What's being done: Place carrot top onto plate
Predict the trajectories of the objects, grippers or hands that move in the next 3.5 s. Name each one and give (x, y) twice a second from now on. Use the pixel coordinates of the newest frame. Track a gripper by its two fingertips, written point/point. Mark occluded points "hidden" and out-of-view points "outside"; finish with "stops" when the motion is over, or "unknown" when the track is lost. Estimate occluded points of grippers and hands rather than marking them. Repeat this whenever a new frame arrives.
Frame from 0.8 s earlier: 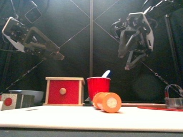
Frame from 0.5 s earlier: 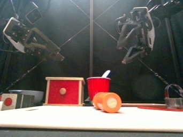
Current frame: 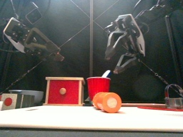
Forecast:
orange toy carrot top with green leaves: (99, 101) (97, 101) (95, 101) (99, 100) (114, 95) (126, 98) (138, 100) (140, 101)
right gripper: (107, 59)/(115, 72) (98, 80)/(113, 86) (92, 98)/(111, 98) (97, 101)/(111, 99) (109, 94)/(120, 93) (120, 92)/(131, 92) (130, 89)/(142, 91) (131, 69)/(139, 78)

